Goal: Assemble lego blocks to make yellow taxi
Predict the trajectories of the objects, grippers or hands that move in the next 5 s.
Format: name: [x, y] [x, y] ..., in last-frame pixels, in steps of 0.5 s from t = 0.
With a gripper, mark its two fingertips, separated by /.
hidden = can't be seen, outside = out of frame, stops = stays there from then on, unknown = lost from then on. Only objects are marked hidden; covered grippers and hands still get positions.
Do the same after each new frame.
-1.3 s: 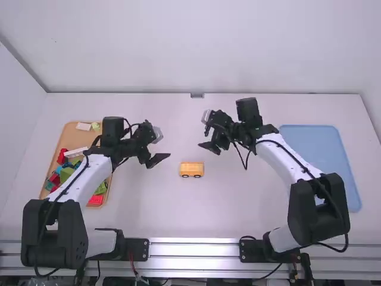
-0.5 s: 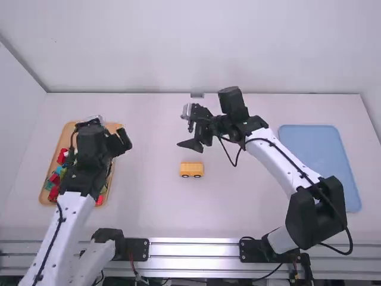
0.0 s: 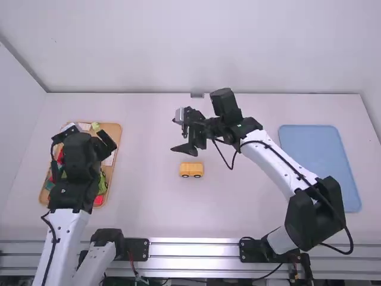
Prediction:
robot's left gripper: [78, 149]/[103, 132] [63, 158]/[86, 138] [62, 173]/[81, 152] [72, 183]/[83, 160] [74, 191]/[81, 168] [78, 190]/[82, 168] [87, 190]/[84, 173] [88, 188]/[84, 177] [88, 189]/[83, 180] [88, 189]/[83, 179] [85, 191]/[81, 183]
robot's right gripper: [172, 149]/[173, 121] [171, 148]/[174, 121] [174, 145]/[177, 118] [174, 145]/[177, 118] [174, 145]/[177, 118] [174, 142]/[178, 115] [173, 140]/[177, 113] stops

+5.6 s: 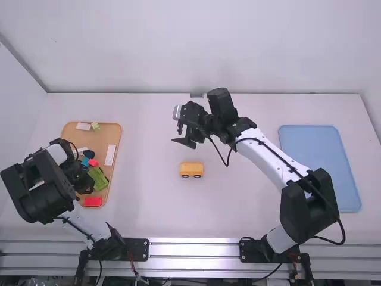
yellow curved lego brick: [77, 192] hidden hidden hidden hidden hidden [173, 131] [183, 130] [188, 128] [189, 128] [192, 131]
robot's left gripper: [91, 193]/[84, 187] [87, 190]/[82, 185] [87, 193]/[83, 187] [84, 190]/[82, 186] [72, 172]/[72, 168] [119, 133]/[123, 132] [169, 130]/[172, 134] [184, 130]/[188, 133] [187, 127]/[191, 130] [187, 126]/[191, 130] [180, 130]/[197, 145]
robot's right gripper: [173, 139]/[177, 112] [174, 138]/[178, 112] [174, 138]/[178, 112] [174, 138]/[179, 112] [178, 134]/[185, 108] [179, 129]/[190, 107] [195, 125]/[206, 109] [186, 131]/[195, 118] [185, 129]/[192, 120] [186, 125]/[189, 122] [196, 126]/[198, 122]

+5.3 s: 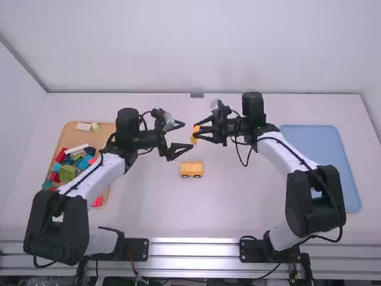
yellow curved lego brick: [195, 135] [193, 137] [190, 139] [179, 143] [170, 149] [167, 164] [166, 173] stops
robot's left gripper: [185, 125]/[192, 146] [193, 138]/[192, 155] [194, 140]/[194, 148] [193, 141]/[194, 146] [166, 154]/[169, 159] [165, 167]/[165, 173] [163, 162]/[161, 183] [165, 162]/[164, 183] [164, 165]/[167, 184] [165, 163]/[165, 184] [164, 160]/[164, 182]
robot's right gripper: [194, 134]/[194, 128] [191, 139]/[190, 133] [190, 141]/[189, 135] [190, 145]/[190, 121] [202, 131]/[213, 114] stops

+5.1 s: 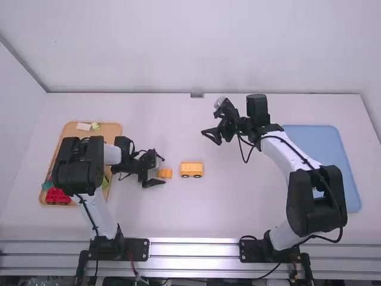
yellow curved lego brick: [165, 173] [165, 174] [165, 175] [164, 176] [168, 169] [176, 163] [185, 164] [185, 167] [187, 167] [189, 167] [191, 168]
robot's left gripper: [165, 161]/[165, 182] [166, 169]/[166, 180] [166, 171]/[165, 181] [165, 172]/[165, 179] [164, 162]/[163, 169] [180, 162]/[180, 169] [185, 160]/[185, 167] [185, 164]/[185, 171] [187, 164]/[187, 170] [189, 163]/[189, 170] [191, 166]/[191, 172]
robot's right gripper: [202, 132]/[214, 114] [202, 133]/[213, 115] [204, 131]/[217, 114] [205, 131]/[218, 114] [210, 143]/[217, 124] [202, 173]/[206, 149] [197, 178]/[199, 157] [192, 182]/[192, 162] [191, 176]/[191, 164] stops

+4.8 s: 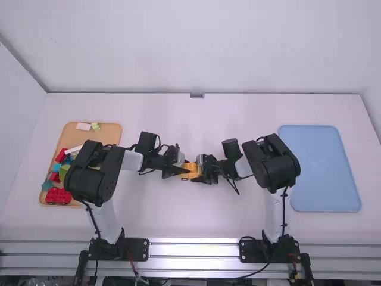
yellow lego car base with wheels: [191, 172] [192, 172] [193, 172] [193, 171] [193, 171] [193, 172] [193, 172] [197, 169] [218, 160] [282, 144] [303, 152]
yellow curved lego brick: [190, 167] [192, 169] [193, 169] [194, 169] [194, 169] [193, 169] [193, 169] [197, 166] [218, 157] [282, 142] [303, 150]
robot's left gripper: [190, 164]/[190, 171] [193, 166]/[192, 173] [194, 166]/[194, 172] [194, 165]/[194, 171] [193, 165]/[193, 172] [193, 165]/[193, 172] [191, 165]/[191, 172] [184, 157]/[185, 169] [151, 131]/[160, 150] [148, 132]/[159, 149] [146, 129]/[158, 146]
robot's right gripper: [191, 179]/[191, 166] [192, 178]/[192, 166] [193, 178]/[193, 165] [193, 177]/[193, 165] [193, 177]/[193, 165] [193, 177]/[193, 165] [193, 178]/[193, 165] [193, 178]/[192, 165] [212, 166]/[216, 155] [287, 146]/[301, 141] [306, 154]/[321, 156]

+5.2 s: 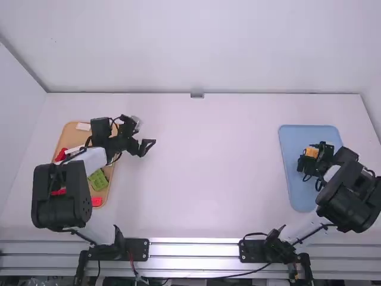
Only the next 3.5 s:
robot's left gripper: [141, 129]/[156, 141] [132, 121]/[154, 131] [137, 127]/[162, 140] [118, 153]/[138, 157] [122, 170]/[133, 171] [121, 163]/[125, 163] stops
robot's right gripper: [300, 159]/[323, 163] [290, 148]/[316, 148] [240, 139]/[263, 127] [253, 132]/[274, 126] [267, 135]/[282, 135] [269, 160]/[272, 160] [268, 170]/[268, 170] [272, 165]/[272, 165]

